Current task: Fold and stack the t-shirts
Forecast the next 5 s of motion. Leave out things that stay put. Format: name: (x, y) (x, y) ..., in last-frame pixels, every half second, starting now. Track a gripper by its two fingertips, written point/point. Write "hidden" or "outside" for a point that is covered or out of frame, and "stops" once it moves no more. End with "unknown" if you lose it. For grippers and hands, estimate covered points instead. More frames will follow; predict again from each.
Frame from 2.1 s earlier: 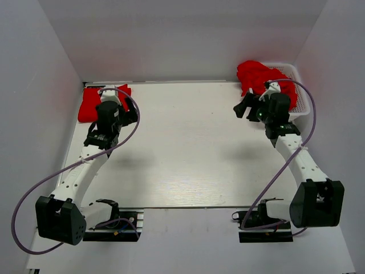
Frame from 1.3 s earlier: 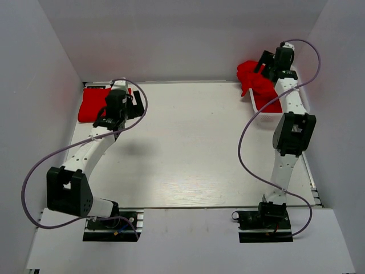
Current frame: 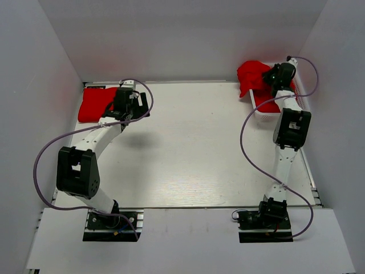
red t-shirt: (263, 82) (276, 62) (251, 51) (205, 77) (192, 130) (192, 130) (193, 130) (193, 131) (191, 129) (185, 122) (187, 105)
robot's left gripper: (130, 112)/(147, 110) (131, 110)/(149, 108) (127, 107)/(146, 106) (121, 112)/(140, 110) (124, 124)/(142, 120) (140, 130)/(156, 129) (156, 138)/(169, 138) (171, 137)/(171, 137) (170, 137)/(170, 137) (158, 113)/(158, 113) (129, 80)/(129, 80)
robot's right gripper: (264, 73)/(264, 73) (286, 27)/(286, 27) (255, 10)/(255, 10) (218, 27)/(218, 27) (192, 118)/(203, 116) (212, 116)/(228, 115) (203, 130)/(218, 128) (180, 124)/(193, 121) (187, 124)/(187, 124) (210, 94)/(210, 94) (251, 80)/(251, 80)

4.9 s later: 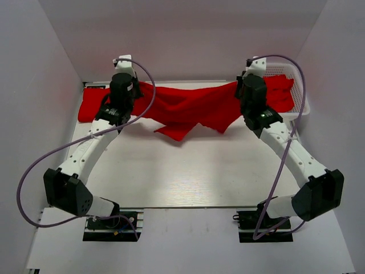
red t-shirt: (187, 108) (187, 94) (187, 111) (188, 118) (188, 120) (188, 120) (188, 120) (189, 120) (189, 120) (189, 119) (184, 109)
robot's left gripper: (135, 83)/(135, 83) (107, 66)/(107, 66) (123, 67)/(123, 67) (142, 99)/(157, 98) (126, 112)/(143, 107) (121, 138)/(136, 131) (132, 129)/(132, 129) (135, 132)/(135, 132) (136, 130)/(136, 130) (130, 104)/(130, 104) (96, 59)/(96, 59)
robot's right gripper: (244, 82)/(244, 82) (273, 73)/(273, 73) (254, 70)/(254, 70) (224, 90)/(239, 90) (224, 95)/(241, 96) (221, 115)/(237, 117) (223, 119)/(239, 122) (228, 125)/(243, 131) (229, 133)/(230, 134) (236, 107)/(236, 107) (265, 69)/(265, 69)

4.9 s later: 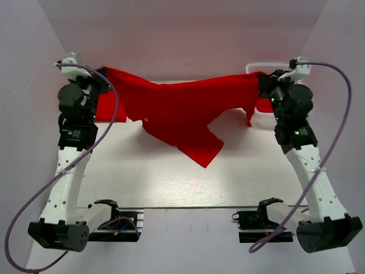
red t-shirt: (184, 109) (186, 110) (175, 130) (186, 144) (186, 134) (188, 134) (193, 137) (195, 138) (193, 142) stops
robot's left gripper: (103, 67)/(103, 67) (51, 47)/(51, 47) (34, 36)/(34, 36) (133, 64)/(133, 64) (144, 79)/(144, 79) (141, 92)/(141, 92) (145, 120)/(145, 120) (146, 129)/(146, 129) (141, 150)/(156, 144) (143, 128)/(158, 123) (148, 121)/(163, 116)
robot's right gripper: (260, 73)/(260, 73) (294, 61)/(294, 61) (295, 61)/(295, 61) (238, 88)/(238, 88) (229, 92)/(229, 92) (236, 84)/(236, 84) (240, 87)/(240, 87) (241, 89)/(241, 89) (234, 96)/(249, 99) (225, 91)/(240, 92) (216, 105)/(230, 107)

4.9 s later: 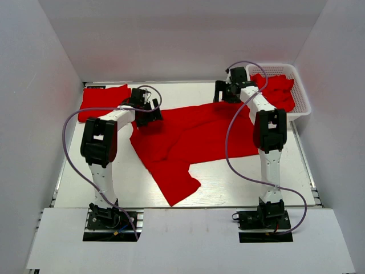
red t-shirt: (193, 142) (186, 135) (183, 126) (182, 126) (182, 126) (182, 126) (182, 126) (182, 126) (182, 126) (183, 125) (185, 123)
robot's left gripper: (148, 124)/(162, 119) (148, 110)/(162, 105) (150, 99)/(163, 96) (139, 104)/(155, 100) (138, 170)/(156, 166) (140, 176)/(155, 173) (148, 175)/(148, 175) (149, 173)/(149, 173) (149, 174)/(149, 174) (153, 169)/(153, 169) (161, 146)/(161, 146)
robot's right gripper: (215, 101)/(229, 102) (222, 101)/(236, 105) (220, 98)/(234, 101) (217, 96)/(233, 96) (229, 127)/(245, 132) (228, 129)/(244, 135) (231, 134)/(247, 140) (236, 144)/(252, 150) (237, 145)/(253, 153) (245, 148)/(245, 148) (242, 140)/(242, 140)

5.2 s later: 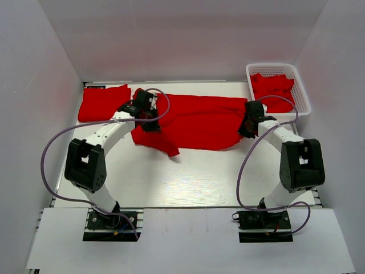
red t-shirt: (186, 122) (185, 117) (186, 113) (186, 112) (186, 112) (186, 112) (186, 112) (186, 111) (193, 119) (189, 136) (188, 132)
robot's left gripper: (159, 131)/(159, 131) (152, 107)/(152, 107) (147, 94)/(147, 94) (143, 89)/(143, 89) (140, 92)/(148, 91) (137, 92)/(150, 89) (149, 105)/(161, 102) (151, 102)/(163, 98) (171, 89)/(181, 87) (194, 93)/(205, 92) (185, 87)/(198, 86)
robot's right gripper: (242, 134)/(242, 134) (242, 120)/(242, 120) (244, 114)/(244, 114) (246, 112)/(246, 112) (241, 109)/(247, 111) (225, 102)/(240, 107) (216, 112)/(231, 115) (219, 108)/(233, 112) (197, 146)/(210, 145) (178, 177)/(186, 171) (184, 161)/(197, 154)

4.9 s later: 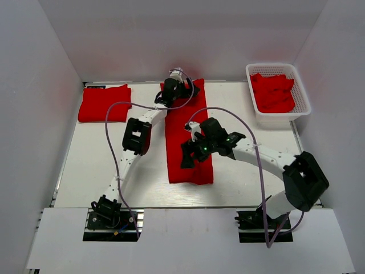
red t-shirt: (188, 132) (188, 132) (188, 132) (188, 132) (188, 132) (188, 131) (187, 119) (186, 114) (186, 112) stops
robot's left gripper: (187, 90)/(199, 89) (169, 77)/(185, 76) (162, 170)/(177, 171) (166, 179)/(178, 182) (172, 180)/(172, 180) (171, 175)/(171, 175) (174, 147)/(174, 147) (171, 124)/(171, 124) (169, 113)/(169, 113) (167, 114)/(167, 114) (150, 91)/(165, 88)
robot's right gripper: (181, 166)/(192, 158) (200, 164)/(216, 162) (202, 175)/(218, 174) (201, 176)/(216, 176) (206, 178)/(208, 178) (208, 175)/(208, 175) (206, 144)/(206, 144) (205, 122)/(205, 122) (205, 114)/(205, 114) (202, 112)/(202, 113) (199, 94)/(211, 98)

